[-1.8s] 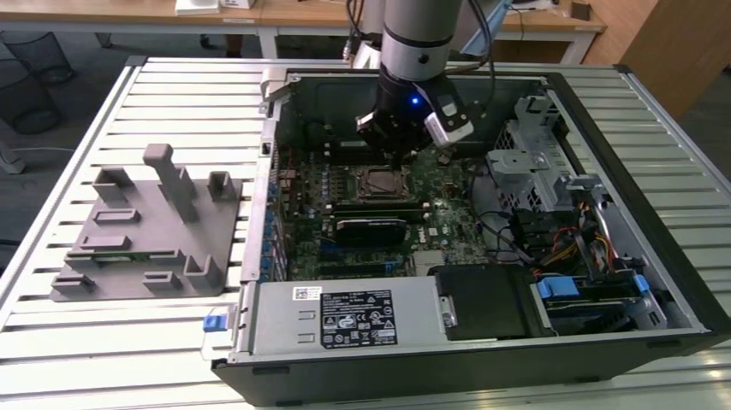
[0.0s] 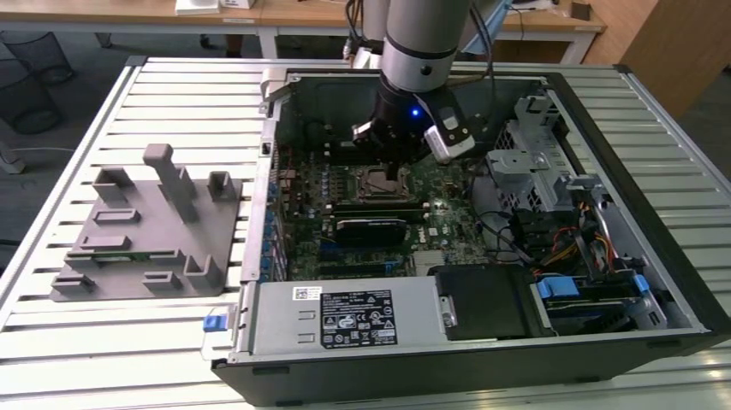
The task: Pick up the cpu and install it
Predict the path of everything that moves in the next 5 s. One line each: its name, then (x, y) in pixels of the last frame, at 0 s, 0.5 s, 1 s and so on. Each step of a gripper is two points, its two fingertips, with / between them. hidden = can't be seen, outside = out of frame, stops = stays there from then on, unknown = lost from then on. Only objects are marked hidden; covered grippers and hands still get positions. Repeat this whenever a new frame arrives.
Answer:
gripper: (389, 181)/(389, 181) (389, 183)/(389, 183) (390, 187)/(389, 187) (388, 189)/(387, 189) (382, 191)/(382, 191) (373, 193)/(373, 193) (372, 196)/(372, 196) (372, 197)/(371, 197) stops

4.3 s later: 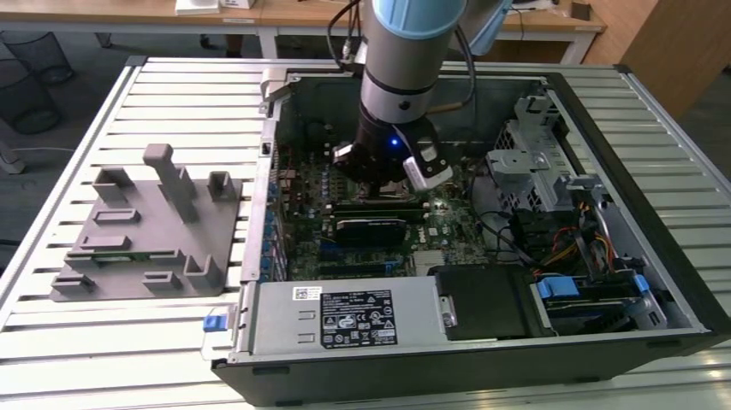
gripper: (372, 198)/(371, 198) (369, 200)/(369, 200) (367, 202)/(366, 202) (364, 202)/(364, 202) (362, 204)/(362, 204) (362, 205)/(361, 205) (360, 204)/(360, 204) (358, 203)/(358, 203) (357, 203)/(356, 203) stops

